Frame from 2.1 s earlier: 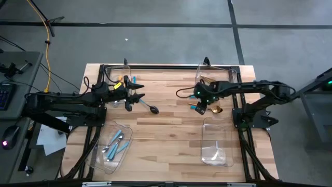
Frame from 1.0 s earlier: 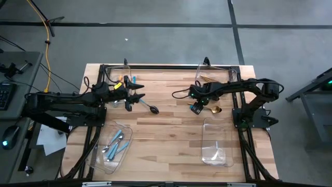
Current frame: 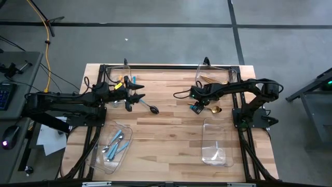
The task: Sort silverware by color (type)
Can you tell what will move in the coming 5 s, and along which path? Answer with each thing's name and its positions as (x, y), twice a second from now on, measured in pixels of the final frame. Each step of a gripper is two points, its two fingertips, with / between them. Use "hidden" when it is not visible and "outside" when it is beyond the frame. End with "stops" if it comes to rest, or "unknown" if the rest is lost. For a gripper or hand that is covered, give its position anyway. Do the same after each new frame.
gold spoon: (206, 108) (206, 108) (206, 108) (206, 108) (205, 110) (205, 108) (205, 101) (193, 99) (185, 95) stops
robot's right gripper: (199, 106)/(202, 102) (198, 106)/(202, 103) (199, 107)/(202, 103) (199, 106)/(200, 105) (199, 106)/(199, 105) (199, 105)/(199, 105) (200, 95)/(200, 95) (190, 96)/(190, 95) (183, 92)/(183, 92) stops

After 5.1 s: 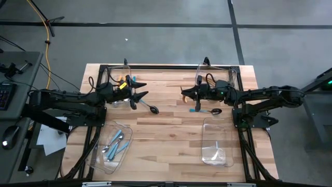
gold spoon: (184, 95) (190, 82) (203, 66) (212, 69) (218, 76) (218, 80) (216, 83) stops
robot's right gripper: (181, 92)/(181, 92) (184, 79)/(184, 79) (200, 58)/(200, 58) (212, 62)/(212, 62) (215, 73)/(215, 73) (211, 78)/(212, 78) (209, 80)/(209, 79) (209, 80)/(210, 79) (208, 81)/(210, 78) (210, 78)/(212, 74) (205, 69)/(207, 65)

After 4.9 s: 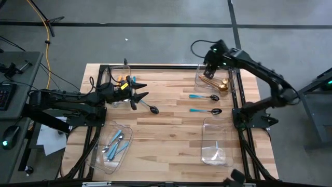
black spoon with teal handle: (134, 90) (134, 90) (134, 90) (134, 90) (134, 90) hidden (134, 90) (134, 90) (135, 90) (136, 94) (138, 98)
robot's left gripper: (147, 85)/(149, 92) (147, 85)/(149, 92) (148, 86)/(149, 93) (148, 88)/(149, 95) (148, 87)/(149, 95) (152, 91)/(153, 98) (150, 101)/(150, 108) (148, 105)/(146, 111) (148, 106)/(146, 112) (148, 108)/(148, 109) (150, 108)/(150, 108)
robot's right gripper: (206, 69)/(209, 65) (195, 80)/(197, 76) (187, 92)/(187, 87) (185, 97)/(185, 91) stops

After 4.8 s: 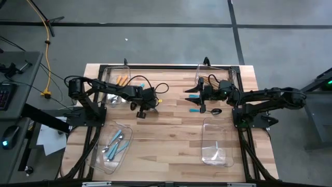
black spoon with teal handle: (148, 104) (148, 104) (163, 100) (167, 98) (166, 97) (166, 97) (165, 96) (167, 96) (169, 96) (173, 96) (187, 94)
robot's left gripper: (149, 108)/(149, 108) (150, 108)/(150, 108) (165, 104)/(165, 104) (170, 100)/(170, 100) (167, 95)/(167, 95) (168, 93)/(168, 93) (169, 95)/(169, 95) (169, 95)/(169, 95) (169, 95)/(169, 96) (168, 94)/(168, 99) (159, 89)/(159, 95)
robot's right gripper: (185, 98)/(185, 92) (185, 98)/(185, 92) (185, 99)/(184, 93) (185, 100)/(184, 94) (182, 98)/(182, 92) (170, 92)/(171, 87) (164, 94)/(164, 89) (164, 92)/(164, 92) (164, 93)/(164, 92) (172, 90)/(172, 89) (188, 88)/(188, 88)

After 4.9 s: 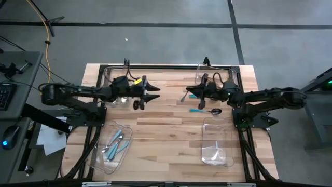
black spoon with teal handle: (187, 94) (188, 95) (188, 95) (185, 101) (197, 115) (213, 131) (221, 142) (218, 143) (219, 142) (218, 142) (215, 142)
robot's left gripper: (161, 90)/(161, 96) (152, 84)/(153, 90) (150, 85)/(151, 91) stops
robot's right gripper: (186, 88)/(186, 88) (187, 89)/(187, 89) (187, 89)/(187, 89) (185, 93)/(185, 93) (197, 114)/(197, 114) (211, 122)/(211, 122) (214, 130)/(214, 130) stops

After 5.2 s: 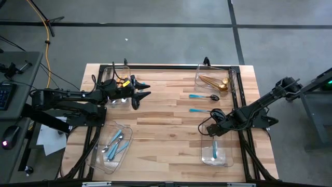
robot's left gripper: (151, 87)/(151, 92) (151, 87)/(151, 92) (151, 87)/(151, 92) (151, 87)/(151, 92) (151, 86)/(151, 92) (151, 86)/(151, 92) (151, 86)/(151, 92) (149, 83)/(151, 87) (139, 81)/(144, 84) (139, 86)/(143, 89) (138, 88)/(142, 92)
robot's right gripper: (213, 131)/(216, 130) (214, 134)/(217, 132) (211, 119)/(213, 116) (209, 102)/(212, 99) (193, 89)/(194, 86) (186, 90)/(186, 86) stops

